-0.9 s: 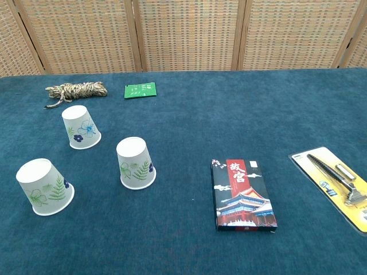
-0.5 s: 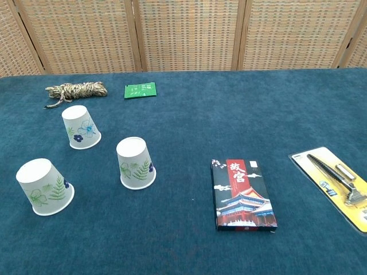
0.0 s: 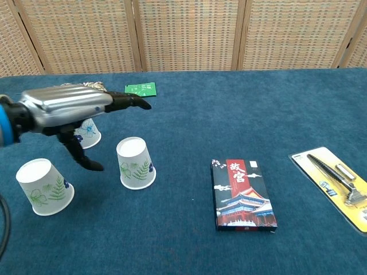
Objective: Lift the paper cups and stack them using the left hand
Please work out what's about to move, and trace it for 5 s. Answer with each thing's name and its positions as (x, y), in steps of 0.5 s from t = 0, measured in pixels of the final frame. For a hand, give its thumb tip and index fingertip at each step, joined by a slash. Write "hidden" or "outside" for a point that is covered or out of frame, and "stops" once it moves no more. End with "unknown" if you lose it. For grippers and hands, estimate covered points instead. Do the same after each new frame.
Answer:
white paper cup with fern print: (136, 163) (136, 163) (138, 153) (110, 111) (46, 126) (20, 145) (22, 157) (38, 178) (41, 182) stops
left robot hand: (103, 169)/(151, 108) (129, 170)/(157, 137) (133, 160)/(153, 135) (103, 118)/(123, 91) (31, 132)/(60, 103) (3, 152)/(33, 123) (5, 164)/(36, 135) (9, 137)/(53, 76) (51, 122)/(82, 70) (74, 128)/(96, 87) (80, 129)/(91, 106)

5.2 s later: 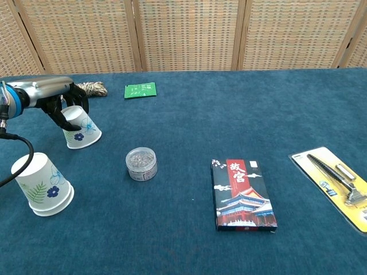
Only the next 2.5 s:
white paper cup with blue flower print: (80, 127) (64, 89) (17, 115) (11, 142) (27, 154) (38, 175)
left robot hand: (81, 128)/(87, 113) (61, 91)/(71, 73) (14, 118)/(24, 94) (3, 146)/(24, 114) (8, 160)/(53, 119) (5, 125)/(33, 62)

